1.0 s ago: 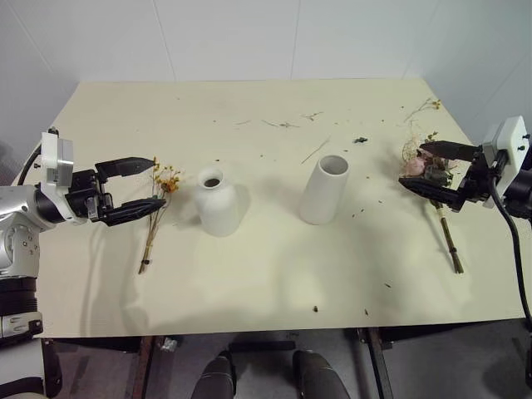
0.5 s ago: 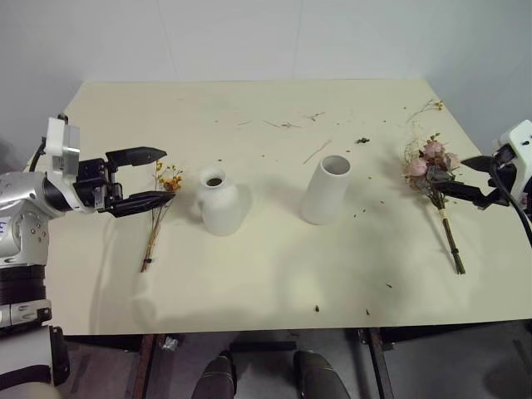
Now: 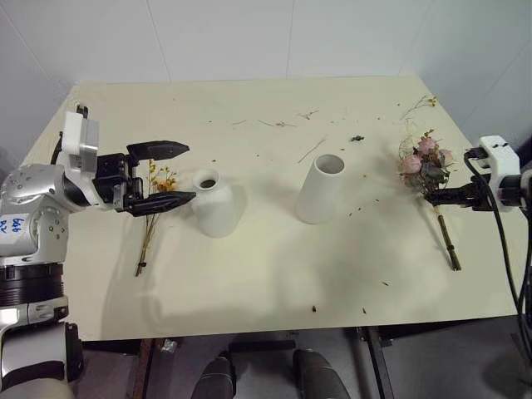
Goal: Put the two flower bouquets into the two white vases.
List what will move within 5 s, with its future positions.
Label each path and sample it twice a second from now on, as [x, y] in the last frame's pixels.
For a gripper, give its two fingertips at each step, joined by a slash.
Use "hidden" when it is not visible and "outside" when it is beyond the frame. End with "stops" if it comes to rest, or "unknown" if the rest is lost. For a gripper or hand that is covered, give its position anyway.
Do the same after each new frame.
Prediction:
pink rose bouquet: [431, 181] [431, 181] [442, 52] [416, 7] [378, 32] [373, 105] [383, 109] [379, 107] [384, 107] [391, 108] [390, 107]
yellow dried flower bouquet: [159, 207] [159, 207] [159, 207] [159, 207] [159, 207] [159, 207] [159, 207] [159, 207] [162, 204] [170, 187] [192, 127]
left gripper: [190, 148]/[196, 195] [189, 148]/[198, 196] [190, 142]/[199, 189] [184, 137]/[196, 175] [184, 134]/[198, 172] [150, 136]/[173, 167] [118, 184]/[152, 198] [163, 221]/[174, 224] [159, 220]/[161, 223] [165, 204]/[164, 209] [192, 155]/[194, 158]
right gripper: [429, 193]/[424, 197] [434, 215]/[425, 219] [422, 114]/[418, 116] [381, 55]/[373, 60] [343, 96]/[336, 101] [367, 127]/[332, 142] [402, 163]/[385, 197] [363, 167]/[360, 220] [348, 172]/[346, 225] [346, 166]/[342, 217] [347, 158]/[339, 207]

